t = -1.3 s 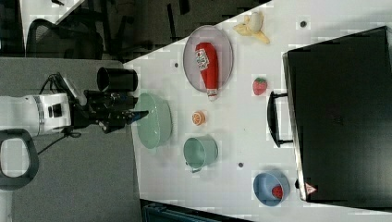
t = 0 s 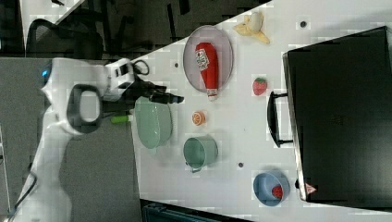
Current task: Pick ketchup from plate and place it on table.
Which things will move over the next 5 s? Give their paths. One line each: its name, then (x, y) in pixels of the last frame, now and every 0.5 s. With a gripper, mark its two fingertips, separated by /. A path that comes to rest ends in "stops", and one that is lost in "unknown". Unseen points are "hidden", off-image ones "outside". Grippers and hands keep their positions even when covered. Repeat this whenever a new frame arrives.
red ketchup bottle: (208, 69) (208, 69) (207, 68) (207, 68) (206, 67) (204, 65) (197, 68) (199, 86) (201, 104) (208, 121) (226, 133)
black robot gripper: (183, 99)/(167, 88) (198, 84)/(187, 79) (206, 74)/(198, 71) (211, 71)/(201, 69) (215, 69)/(203, 66) (217, 67)/(205, 64) (210, 69)/(198, 65) (213, 88)/(201, 87) (215, 107)/(203, 108) (222, 126)/(209, 128) (234, 138)/(221, 137)

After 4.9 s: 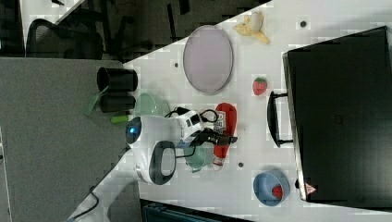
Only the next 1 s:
red ketchup bottle: (224, 133) (233, 133) (240, 133)
black robot gripper: (237, 139)/(225, 140) (225, 132)/(208, 126) (215, 127)/(196, 115)

